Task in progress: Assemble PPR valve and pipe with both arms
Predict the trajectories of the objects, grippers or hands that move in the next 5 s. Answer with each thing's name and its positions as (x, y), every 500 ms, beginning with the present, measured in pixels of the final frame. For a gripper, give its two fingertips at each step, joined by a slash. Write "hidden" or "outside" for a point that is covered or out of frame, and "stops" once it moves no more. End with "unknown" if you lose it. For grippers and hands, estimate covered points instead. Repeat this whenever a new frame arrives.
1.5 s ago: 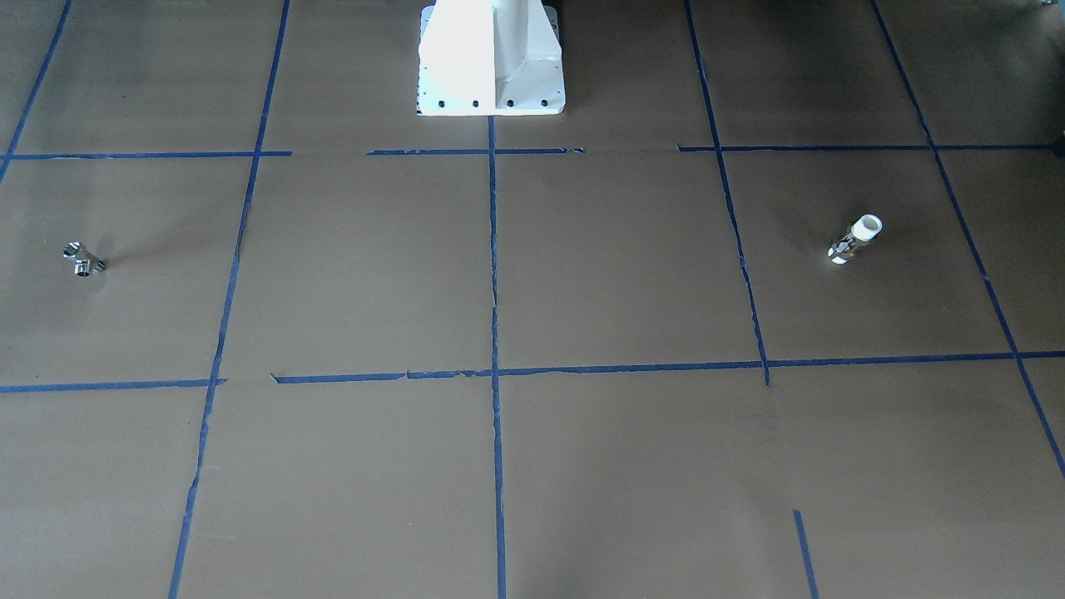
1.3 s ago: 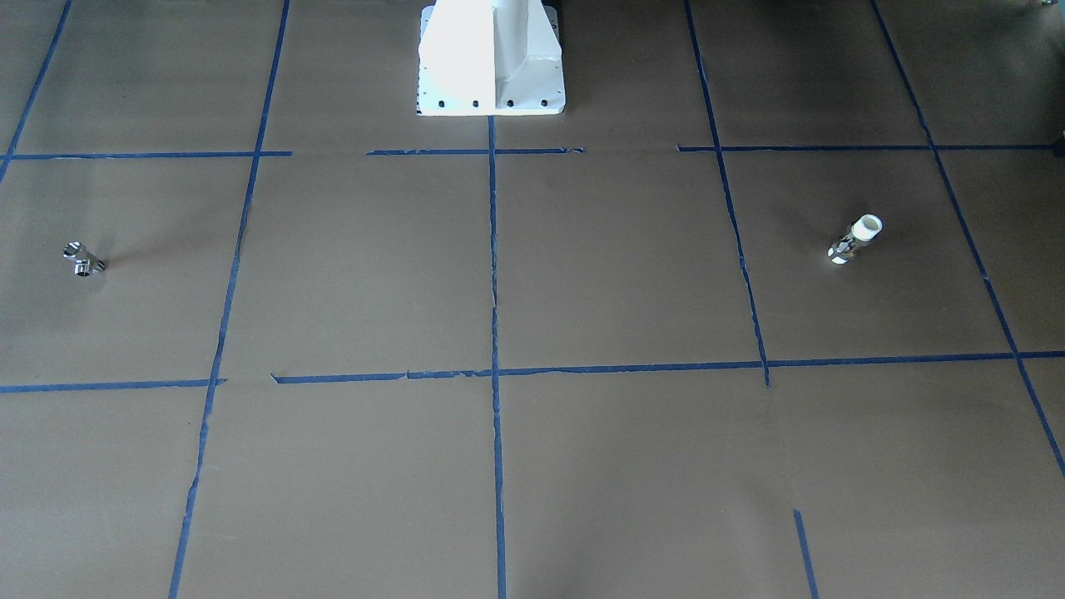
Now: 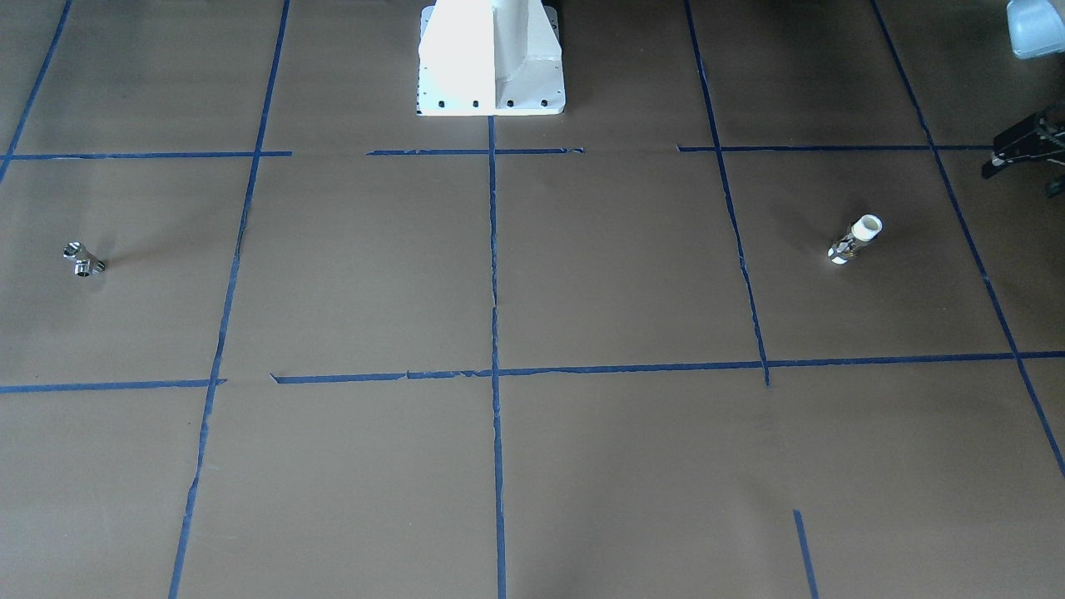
white PPR valve with metal body: (854, 240) (854, 240) (854, 240) (854, 240) (839, 239) (790, 235) (741, 232) (683, 228) (606, 224) (529, 220) (496, 222)
robot's left gripper: (1044, 191)/(985, 174) (962, 211)/(905, 199) (914, 221)/(858, 214) (898, 226)/(844, 221) (885, 232)/(844, 228) (870, 232)/(849, 229) (836, 229)/(815, 226) (679, 211)/(658, 208) (561, 193)/(539, 191) (520, 204)/(498, 204) (509, 214)/(486, 215)

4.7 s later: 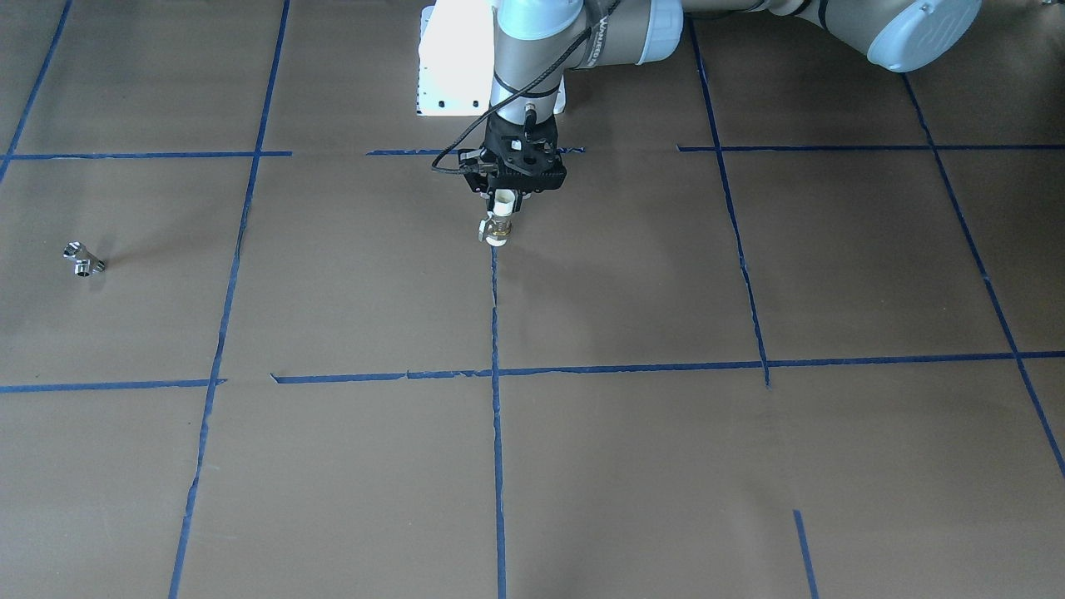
white PPR valve with metal body: (498, 218) (496, 225) (494, 233) stops
robot's left gripper: (515, 207)/(492, 207) (506, 220)/(484, 220) (506, 225)/(484, 226) (507, 226)/(485, 227) (510, 223)/(478, 224) (514, 210)/(465, 210) (527, 187)/(475, 183) stops
robot's right gripper: outside outside outside outside outside outside outside (68, 249)/(2, 250) (104, 244)/(41, 248) (108, 246)/(49, 249) (94, 250)/(74, 251)

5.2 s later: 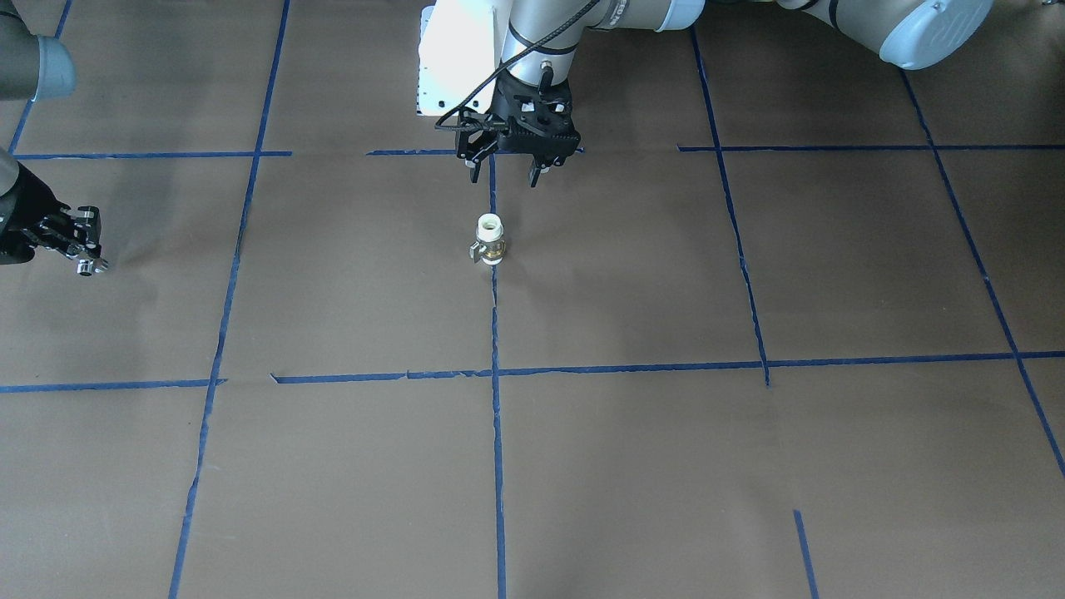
small chrome pipe fitting: (87, 260) (154, 258) (314, 230) (434, 211) (463, 209) (476, 210) (480, 212) (483, 215) stops
robot's left gripper: (530, 183)/(477, 179) (556, 167)/(504, 160) (586, 162)/(535, 156) (595, 165)/(545, 160) stops
robot's right gripper: (100, 249)/(80, 251) (167, 247)/(147, 248) (344, 223)/(326, 225) (461, 202)/(442, 201) (486, 199)/(467, 198) (488, 202)/(469, 201) (494, 204)/(475, 202) stops

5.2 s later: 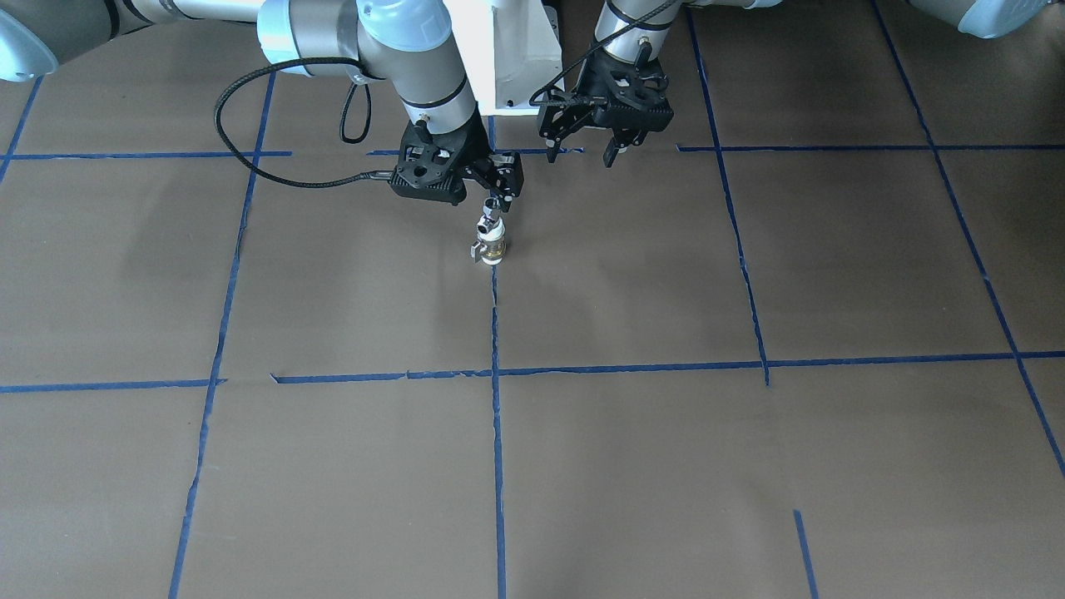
robot's left gripper: (604, 164)/(552, 160) (604, 164)/(552, 159) (625, 158)/(574, 154) (687, 164)/(635, 158) (794, 181)/(739, 171) (919, 206)/(862, 188) outside/(1020, 212) outside/(1056, 212) outside/(1059, 208) outside outside
robot's right gripper: (508, 205)/(462, 199) (512, 203)/(457, 197) (436, 193)/(378, 186) (256, 200)/(194, 196) (56, 254)/outside outside outside outside stops

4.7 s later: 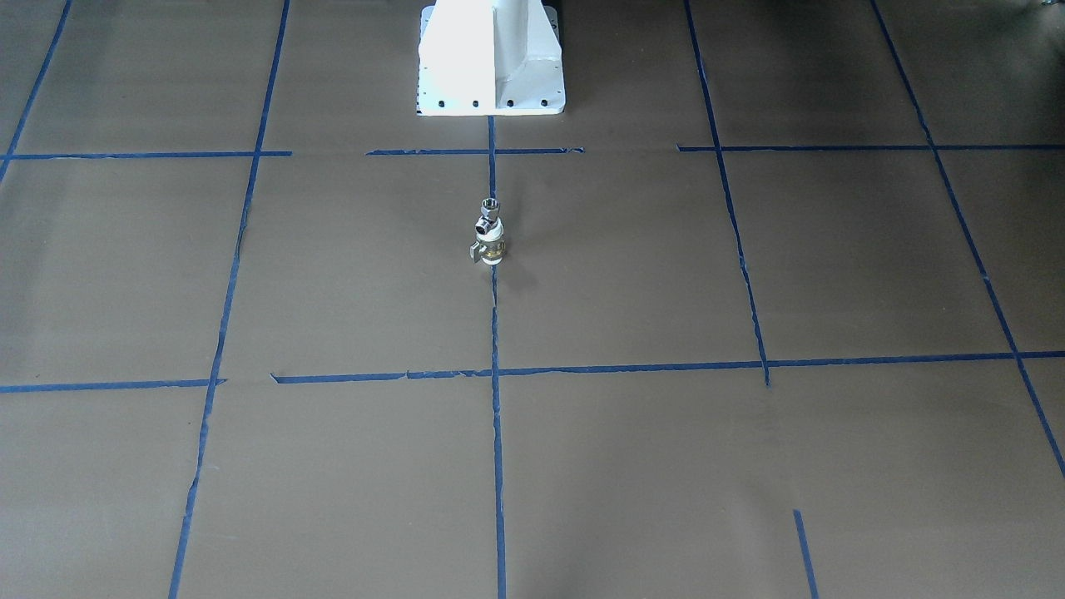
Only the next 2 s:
robot's left gripper: outside outside outside outside outside/(1063, 143)

